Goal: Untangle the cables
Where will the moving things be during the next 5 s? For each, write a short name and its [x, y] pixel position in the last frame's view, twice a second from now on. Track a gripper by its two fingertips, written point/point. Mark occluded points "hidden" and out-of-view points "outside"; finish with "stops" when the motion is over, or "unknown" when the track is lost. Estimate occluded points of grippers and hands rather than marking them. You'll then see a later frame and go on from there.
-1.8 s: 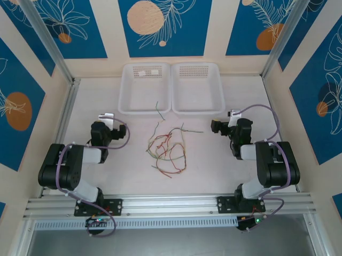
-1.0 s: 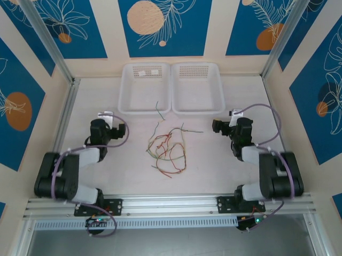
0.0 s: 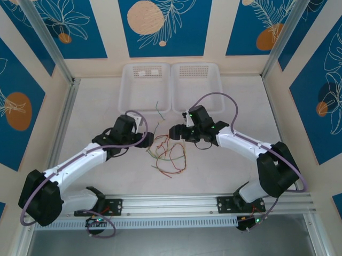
short red cable: [174, 159] [174, 159] [178, 154] [182, 148] [190, 133] [185, 114] [179, 109] [176, 107] [175, 108] stops
yellow-green cable: [170, 157] [170, 157] [172, 152] [174, 147] [183, 134] [175, 114] [170, 109] [166, 108] [164, 108] [161, 109] [160, 110]
robot's left gripper: [136, 134]/[151, 137] [132, 142]/[147, 145] [131, 142]/[146, 144] [126, 139]/[143, 142] [134, 124]/[149, 130] [161, 117]/[166, 126] [165, 115]/[169, 124] [164, 114]/[165, 116] [160, 112]/[162, 114] [159, 112]/[160, 113] [158, 114]/[158, 114]
robot's right gripper: [171, 134]/[182, 136] [169, 148]/[178, 150] [171, 152]/[173, 153] [174, 145]/[175, 145] [184, 132]/[184, 132] [176, 110]/[176, 110] [169, 107]/[170, 107] [169, 107]/[169, 107] [166, 108]/[166, 108] [163, 110]/[163, 110] [161, 113]/[169, 106]

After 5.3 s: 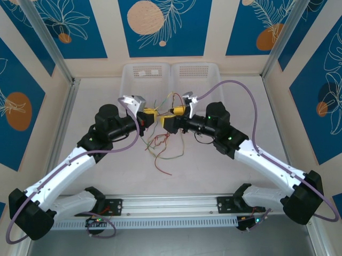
short red cable: [176, 110] [183, 107] [190, 104] [200, 102] [211, 99] [219, 97] [227, 94] [232, 93] [232, 94] [233, 94] [225, 96]
yellow-green cable: [160, 110] [161, 107] [162, 103] [157, 101] [152, 99] [142, 92] [131, 83] [131, 78] [149, 75] [155, 81] [156, 81]
robot's left gripper: [157, 113]/[157, 113] [150, 110]/[150, 110] [129, 107]/[129, 107] [117, 106]/[117, 106] [116, 105]/[116, 105] [97, 104]/[97, 104] [99, 100]/[99, 100] [111, 87]/[112, 87] [127, 83]/[127, 83] [135, 98]/[135, 98] [134, 99]/[137, 98]
robot's right gripper: [161, 118]/[171, 110] [170, 112]/[170, 112] [193, 104]/[193, 104] [206, 102]/[206, 102] [222, 98]/[222, 98] [248, 96]/[249, 96] [244, 93]/[244, 93] [238, 94]/[238, 94] [239, 95]/[239, 95] [240, 96]/[240, 96] [232, 97]/[232, 97]

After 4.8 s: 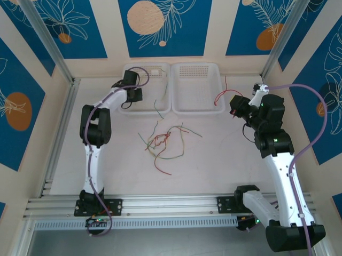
short red cable: [227, 96] [222, 96] [220, 96] [219, 96] [218, 95] [217, 95] [216, 96] [215, 97] [213, 97] [207, 93] [195, 84]
yellow-green cable: [156, 82] [157, 79] [154, 74] [149, 70] [144, 70] [143, 82] [149, 90] [154, 99] [157, 111] [156, 123] [157, 125]
robot's left gripper: [136, 98]/[136, 98] [131, 91]/[137, 90] [130, 82]/[130, 82] [118, 67]/[118, 67] [111, 76]/[111, 76] [119, 84]/[119, 84] [132, 93]/[136, 93] [127, 87]/[141, 89] [112, 71]/[131, 73] [117, 93]/[133, 94] [129, 111]/[144, 115]
robot's right gripper: [233, 97]/[234, 97] [229, 97]/[229, 97] [227, 97]/[227, 97] [225, 96]/[225, 96] [225, 95]/[225, 95] [223, 96]/[223, 96] [225, 96]/[225, 96] [225, 96]/[225, 96] [219, 96]/[219, 96] [213, 92]/[214, 92] [197, 78]/[197, 78]

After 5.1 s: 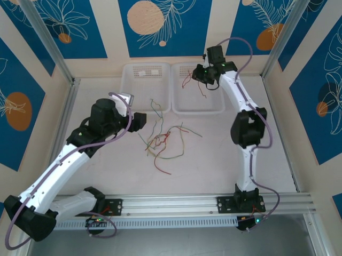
short red cable: [193, 82] [193, 85] [193, 87] [192, 89] [192, 89] [192, 89] hidden [192, 89] stops
yellow-green cable: [157, 125] [157, 125] [157, 125] [156, 121] [155, 112] [156, 99] [158, 102] [162, 113] [163, 115] [159, 111] [156, 106]
robot's left gripper: [130, 110]/[144, 114] [128, 117]/[142, 119] [125, 118]/[138, 119] [124, 119]/[137, 120] [122, 119]/[136, 120] [121, 118]/[135, 119] [121, 99]/[133, 107] [144, 101]/[155, 117] [152, 111]/[153, 111] [163, 113]/[163, 113] [154, 108]/[155, 108]
robot's right gripper: [194, 76]/[197, 77] [178, 89]/[192, 91] [167, 129]/[173, 130] [159, 127]/[163, 128] [161, 124]/[161, 124] [162, 108]/[162, 108] [170, 99]/[170, 99] [170, 120]/[170, 120] [169, 112]/[169, 112] [159, 101]/[159, 101] [157, 101]/[157, 101]

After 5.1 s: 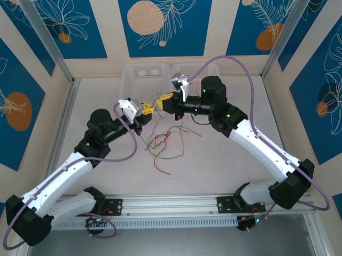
yellow-green cable: [155, 106] [157, 107] [156, 106] [151, 103] [145, 99] [139, 91] [136, 80] [140, 94] [146, 94] stops
robot's left gripper: [153, 107]/[154, 108] [158, 108]/[161, 112] [158, 110]/[160, 113] [158, 108]/[162, 114] [161, 110]/[161, 111] [138, 87]/[138, 87] [142, 68]/[143, 68] [145, 85]/[145, 86] [138, 86]/[152, 91] [137, 65]/[153, 70] [134, 111]/[146, 115]
robot's right gripper: [157, 101]/[157, 101] [157, 105]/[157, 105] [157, 102]/[157, 102] [154, 104]/[154, 104] [153, 103]/[153, 103] [172, 99]/[184, 95] [195, 97]/[209, 97] [197, 99]/[211, 98] [197, 99]/[211, 98] [197, 99]/[210, 98] [174, 117]/[182, 116]

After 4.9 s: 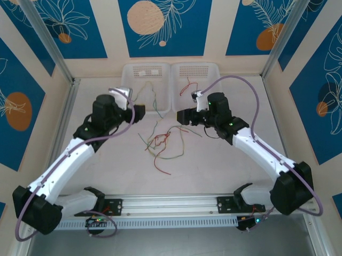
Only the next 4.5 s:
long knotted red cable: [164, 145] [164, 145] [164, 145] [163, 139] [160, 135] [158, 130] [157, 133] [156, 141] [153, 139] [151, 138]
long green-yellow cable: [163, 137] [163, 137] [163, 137] [156, 136] [151, 135] [146, 134] [141, 137] [134, 147] [136, 147] [137, 148]
green-yellow cable: [169, 137] [169, 137] [169, 137] [167, 134] [166, 134] [165, 134] [163, 137] [158, 143] [155, 142] [152, 140]
robot's left gripper: [130, 102]/[144, 105] [142, 135]/[152, 141] [136, 137]/[147, 142] [134, 136]/[146, 140] [134, 135]/[148, 141] [138, 133]/[138, 133] [127, 131]/[127, 131] [122, 134]/[122, 134] [123, 135]/[132, 136] [128, 136]/[143, 139]
robot's right gripper: [177, 114]/[186, 111] [164, 136]/[174, 138] [163, 142]/[166, 143] [166, 140]/[166, 140] [162, 136]/[162, 136] [171, 134]/[171, 134] [182, 134]/[182, 134] [191, 123]/[191, 123] [174, 132]/[181, 131] [162, 128]/[171, 128]

